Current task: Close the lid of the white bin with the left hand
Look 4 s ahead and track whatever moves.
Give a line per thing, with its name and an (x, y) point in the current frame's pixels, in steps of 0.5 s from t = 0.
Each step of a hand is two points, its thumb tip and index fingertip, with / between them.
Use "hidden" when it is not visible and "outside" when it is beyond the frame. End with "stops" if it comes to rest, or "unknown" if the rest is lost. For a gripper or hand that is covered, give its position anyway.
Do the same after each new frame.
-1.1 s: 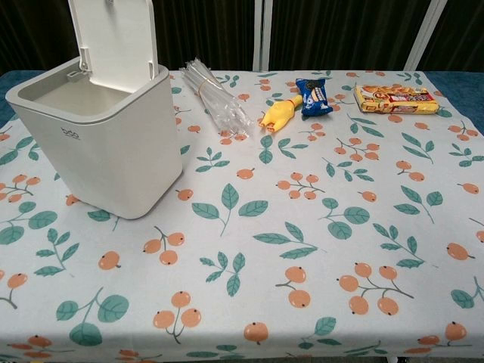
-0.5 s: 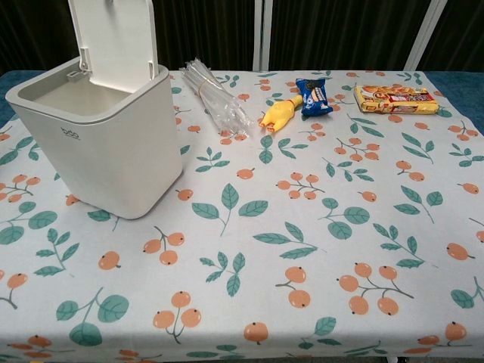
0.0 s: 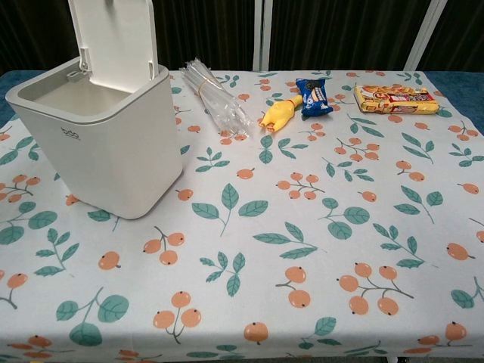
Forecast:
white bin lid: (114, 40) (114, 40) (111, 39) (98, 45) (83, 64) (85, 81) (88, 87) stops
left black robot hand: outside outside outside (47, 7)/(87, 0) (21, 24)/(89, 12) (17, 51)/(95, 38) (25, 67)/(100, 51) (26, 72)/(101, 54) outside

